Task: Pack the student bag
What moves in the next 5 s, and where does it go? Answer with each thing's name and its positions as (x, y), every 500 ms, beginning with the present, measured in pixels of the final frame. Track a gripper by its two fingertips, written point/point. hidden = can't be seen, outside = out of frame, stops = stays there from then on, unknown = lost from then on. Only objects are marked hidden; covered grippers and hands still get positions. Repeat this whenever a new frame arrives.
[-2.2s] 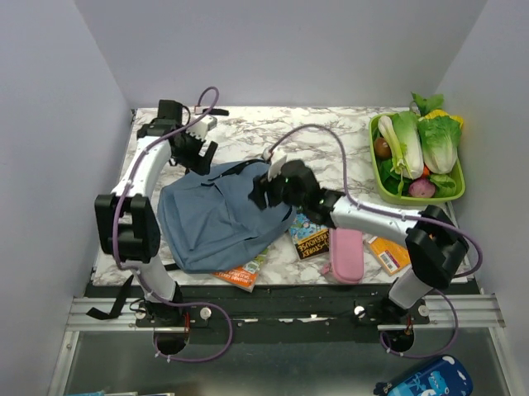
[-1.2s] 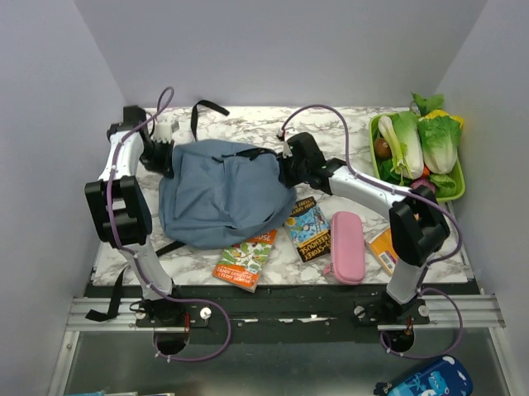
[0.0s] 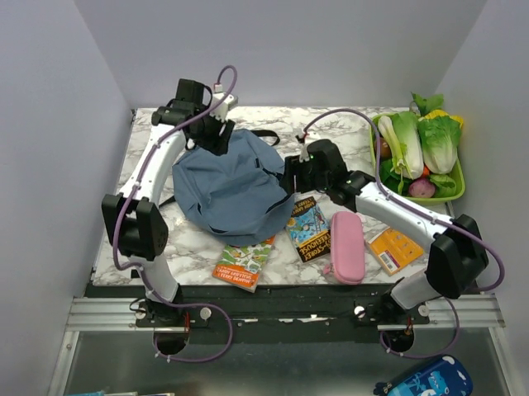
robot's left gripper: (212, 142)/(227, 152) (260, 187)/(271, 200) (263, 208)/(271, 221) (261, 218)/(267, 227) (256, 204)/(264, 215) (243, 198)/(252, 207) (232, 187)/(243, 195) (234, 188)/(245, 196) (251, 184)/(261, 192) (270, 161)/(279, 174) (286, 164)/(286, 183)
robot's right gripper: (281, 183)/(296, 179) (296, 202)/(302, 202) (295, 206)/(301, 206) (291, 183)/(298, 183) (273, 179)/(283, 174) (271, 182)/(279, 176) (277, 189)/(285, 182) (287, 185)/(287, 185) (288, 186)/(288, 186) (295, 190)/(295, 190) (295, 191)/(295, 191)

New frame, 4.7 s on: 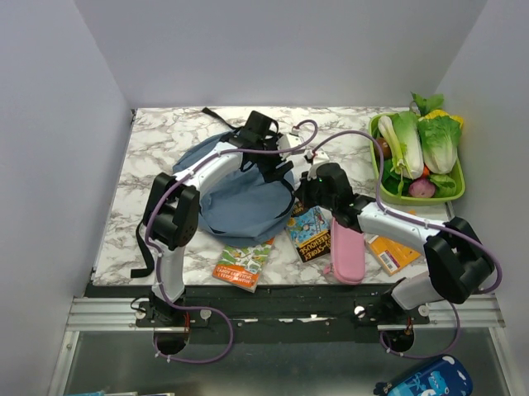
blue backpack: (235, 187) (235, 188) (236, 188) (237, 185) (239, 181) (241, 178) stops
robot's left gripper: (276, 161)/(282, 179) (292, 170)/(290, 189) (295, 180)/(293, 186) (290, 184)/(290, 184) (271, 138)/(271, 138) (273, 151)/(273, 151) (275, 149)/(275, 149) (276, 149)/(276, 151) (283, 151)/(286, 163) (295, 158)/(295, 171) (288, 146)/(292, 158)
robot's right gripper: (295, 192)/(295, 192) (296, 190)/(296, 190) (295, 189)/(295, 189) (295, 187)/(295, 187) (295, 186)/(295, 186) (287, 172)/(300, 167) (286, 180)/(297, 171) (293, 171)/(293, 171) (297, 174)/(297, 174) (298, 172)/(298, 172) (289, 178)/(300, 171)

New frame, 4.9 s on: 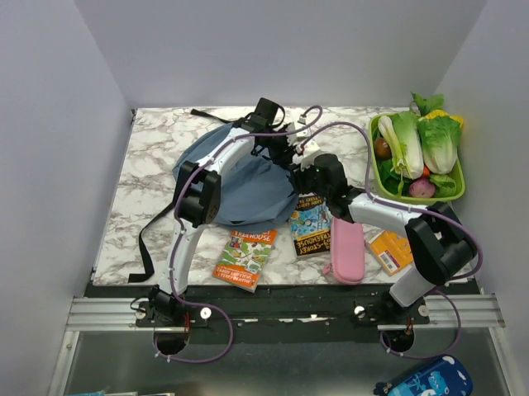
robot's left gripper: (289, 150)/(291, 162) (284, 140)/(289, 151) (281, 140)/(286, 151) (280, 143)/(286, 153) (280, 153)/(284, 164) (293, 157)/(295, 170) (295, 168)/(295, 169) (295, 149)/(295, 149) (276, 136)/(276, 136) (234, 134)/(251, 146) (282, 124)/(290, 145)
robot's right gripper: (290, 178)/(301, 172) (286, 179)/(296, 170) (283, 180)/(293, 171) (291, 174)/(291, 174) (296, 169)/(296, 169) (294, 170)/(294, 170) (294, 171)/(294, 171) (296, 171)/(296, 171) (284, 177)/(284, 177) (292, 171)/(292, 171) (298, 173)/(298, 173)

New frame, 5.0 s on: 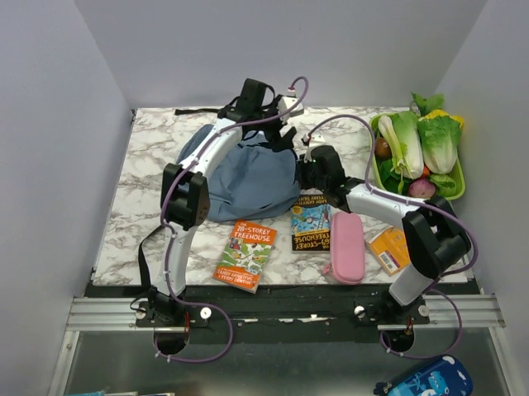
robot's left gripper: (283, 124)/(291, 146) (292, 152)/(297, 170) (304, 161)/(305, 163) (295, 160)/(306, 174) (289, 157)/(303, 172) (301, 172)/(302, 173) (302, 170)/(302, 170) (308, 153)/(308, 153) (289, 144)/(305, 154) (291, 153)/(309, 167) (278, 173)/(296, 185)
robot's right gripper: (298, 174)/(298, 174) (298, 174)/(298, 174) (294, 173)/(294, 173) (294, 174)/(294, 174) (294, 176)/(294, 176) (291, 176)/(291, 176) (288, 177)/(288, 177) (269, 184)/(269, 184) (269, 187)/(269, 187) (268, 186)/(268, 186) (270, 190)/(270, 190)

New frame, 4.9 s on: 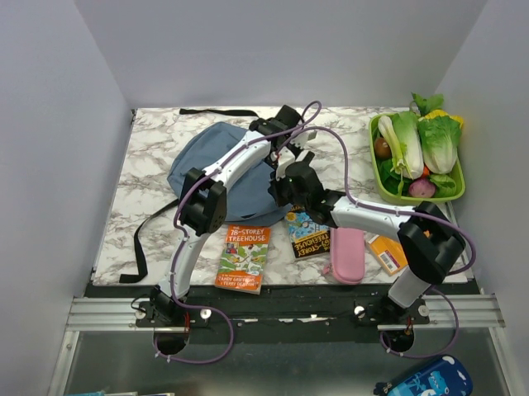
blue backpack: (232, 174) (233, 174) (238, 171) (243, 166) (247, 161) stops
robot's left gripper: (279, 171)/(298, 183) (285, 179)/(286, 180) (290, 173)/(290, 173) (295, 162)/(295, 162) (296, 154)/(296, 154) (298, 149)/(303, 149) (265, 140)/(283, 144) (253, 175)/(261, 188) (258, 198)/(263, 213) (256, 196)/(260, 205) (257, 202)/(257, 202)
robot's right gripper: (269, 188)/(269, 188) (270, 191)/(270, 191) (269, 187)/(269, 187) (264, 190)/(264, 190) (250, 202)/(250, 202) (229, 210)/(236, 203) (246, 196)/(257, 186) (290, 184)/(305, 183) (286, 184)/(302, 185) (286, 185)/(299, 186) (293, 185)/(295, 185)

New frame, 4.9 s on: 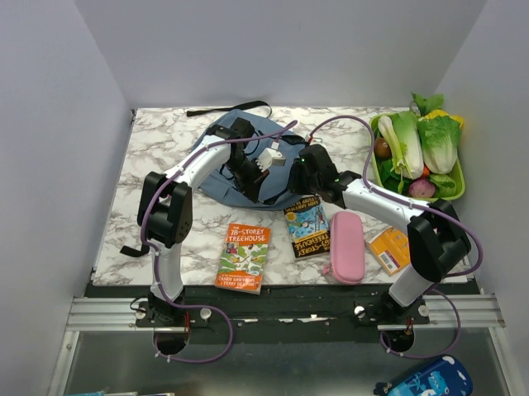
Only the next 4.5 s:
robot's left gripper: (257, 202)/(257, 202) (244, 196)/(244, 196) (221, 193)/(226, 198) (257, 173)/(267, 192) (278, 176)/(287, 194) (282, 179)/(289, 191) (269, 172)/(269, 173) (250, 138)/(250, 138) (245, 154)/(251, 158) (267, 185)/(279, 201)
robot's right gripper: (290, 185)/(297, 185) (299, 183)/(299, 183) (301, 184)/(301, 184) (301, 184)/(301, 184) (295, 186)/(295, 186) (293, 187)/(293, 187) (294, 190)/(294, 190) (289, 194)/(289, 194) (282, 196)/(286, 196) (285, 197)/(285, 197)

